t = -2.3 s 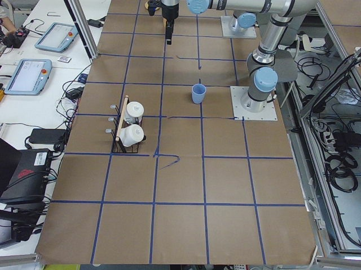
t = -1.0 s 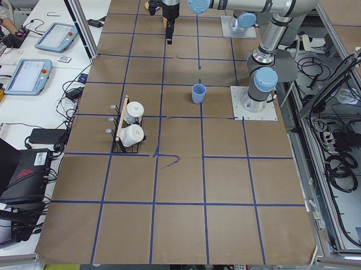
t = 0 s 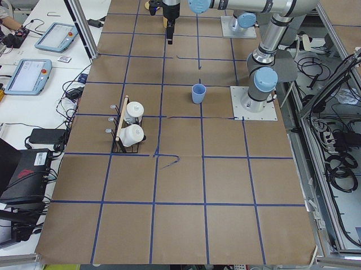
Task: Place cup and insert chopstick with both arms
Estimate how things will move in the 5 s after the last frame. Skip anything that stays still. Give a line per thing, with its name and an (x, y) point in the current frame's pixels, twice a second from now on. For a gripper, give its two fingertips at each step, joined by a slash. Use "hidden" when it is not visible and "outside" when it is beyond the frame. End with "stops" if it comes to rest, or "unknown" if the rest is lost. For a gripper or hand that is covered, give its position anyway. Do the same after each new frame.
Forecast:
robot's left gripper: (170, 45)/(172, 35) (170, 45)/(172, 35) (171, 45)/(172, 35) (171, 45)/(172, 35) (171, 46)/(172, 35) (171, 46)/(173, 35) (171, 46)/(173, 35) (171, 46)/(173, 35) (171, 46)/(173, 35) (171, 52)/(174, 42) (179, 76)/(182, 64)
robot's right gripper: outside outside outside outside outside outside outside outside outside outside (170, 5)/outside

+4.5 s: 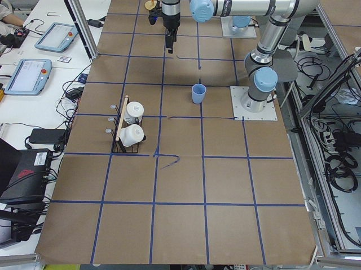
light blue cup: (199, 93) (199, 93) (199, 93) (199, 93) (197, 91) (190, 85) (184, 77) (181, 67) (179, 59) (176, 52) (175, 52)
robot's left gripper: (171, 53)/(174, 43) (180, 77)/(183, 65) (194, 86)/(195, 75) (198, 92)/(198, 81) (199, 90)/(199, 87) (195, 88)/(195, 87) (185, 72)/(185, 71) (182, 56)/(181, 55) (179, 52)/(179, 51) (175, 47)/(175, 46) (174, 47)/(173, 44)
robot's right gripper: outside (170, 6)/(177, 0) (171, 10)/(178, 5) (174, 10)/(178, 7) (175, 10)/(178, 7) (175, 8)/(176, 7) (174, 4)/(175, 3) outside outside outside outside

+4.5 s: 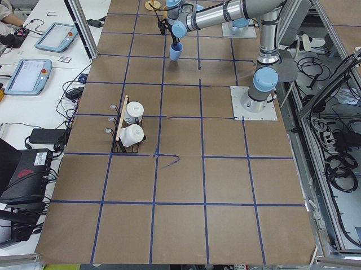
pink chopstick: hidden hidden hidden (174, 7) (174, 14) (174, 22) (174, 29) (172, 36) (168, 42) stops
robot's left gripper: (175, 47)/(175, 46) (174, 47)/(172, 44) (166, 42)/(164, 32) (158, 34)/(159, 23) (162, 39)/(164, 28) (166, 45)/(169, 34) stops
robot's right gripper: outside outside outside outside outside (173, 6)/(174, 6) (174, 14)/(175, 14) (173, 17)/(174, 17) (170, 18)/(177, 16) (167, 12)/(180, 8) (170, 1)/outside

